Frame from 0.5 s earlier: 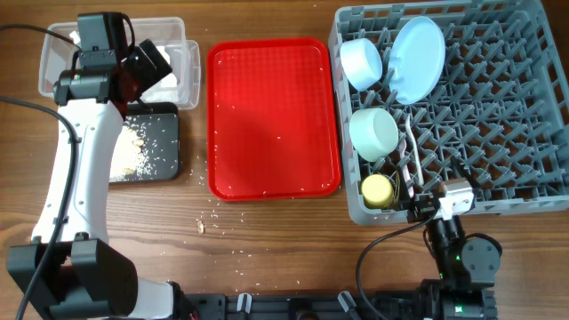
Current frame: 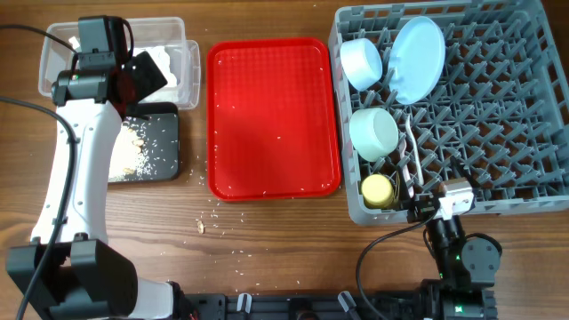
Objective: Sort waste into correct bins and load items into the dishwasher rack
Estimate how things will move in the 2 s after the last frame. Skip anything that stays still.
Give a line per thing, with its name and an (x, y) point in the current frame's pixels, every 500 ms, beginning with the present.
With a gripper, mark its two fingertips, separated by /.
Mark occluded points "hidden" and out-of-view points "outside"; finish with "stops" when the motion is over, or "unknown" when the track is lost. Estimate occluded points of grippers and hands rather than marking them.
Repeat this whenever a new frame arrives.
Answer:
robot's left gripper: (108, 99)/(150, 75) (121, 121)/(165, 106) (136, 169)/(179, 160) (136, 174)/(180, 167) (136, 174)/(180, 167)

